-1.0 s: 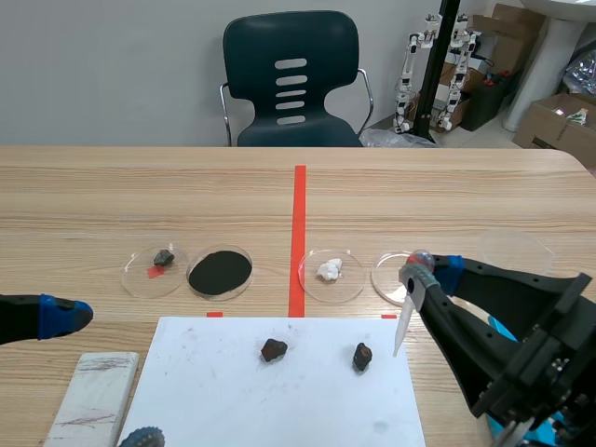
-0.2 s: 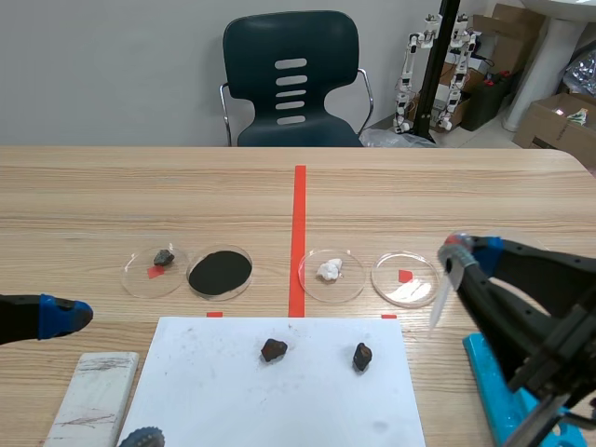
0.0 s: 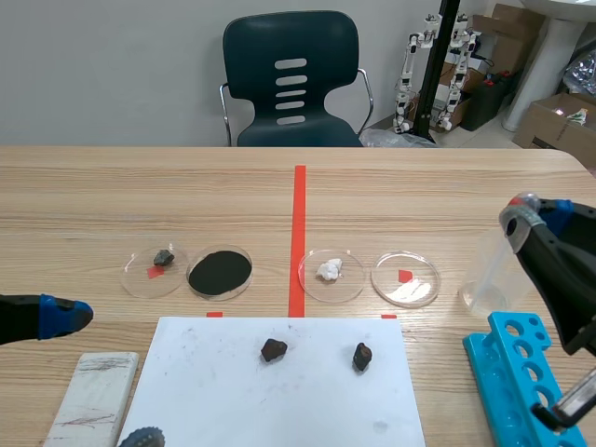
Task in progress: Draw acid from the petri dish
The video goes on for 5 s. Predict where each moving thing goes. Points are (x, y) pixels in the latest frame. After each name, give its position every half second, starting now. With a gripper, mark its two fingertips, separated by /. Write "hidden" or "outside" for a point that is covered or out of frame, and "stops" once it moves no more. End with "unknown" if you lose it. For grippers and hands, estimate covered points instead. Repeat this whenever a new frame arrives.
clear plastic dropper with red bulb: (506, 237) (511, 146) (445, 170) (428, 210) (420, 232) (417, 239) stops
right gripper: (508, 214)/(521, 207) (517, 115)/(531, 110) (451, 144)/(460, 139) (435, 178)/(444, 174) (427, 197)/(436, 194) (424, 206)/(433, 202) (423, 210)/(432, 206) stops

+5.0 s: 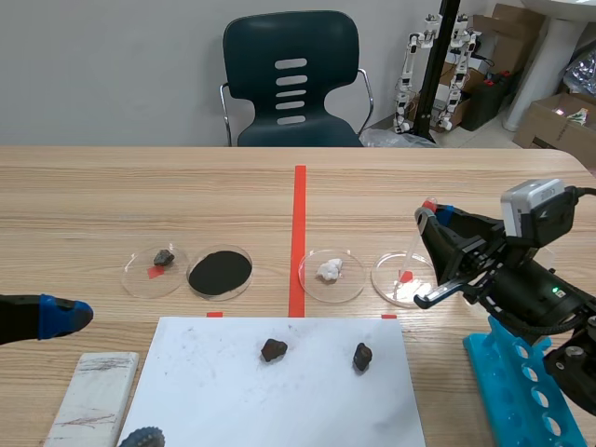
clear plastic dropper with red bulb: (415, 242) (418, 235) (421, 227) (423, 216) (423, 211) (428, 279) (454, 301) (436, 312) stops
right gripper: (420, 213)/(433, 209) (423, 207)/(435, 202) (426, 200)/(438, 195) (428, 190)/(439, 185) (424, 190)/(439, 183) (428, 259)/(450, 250) (453, 280)/(478, 271) (434, 292)/(458, 282) stops

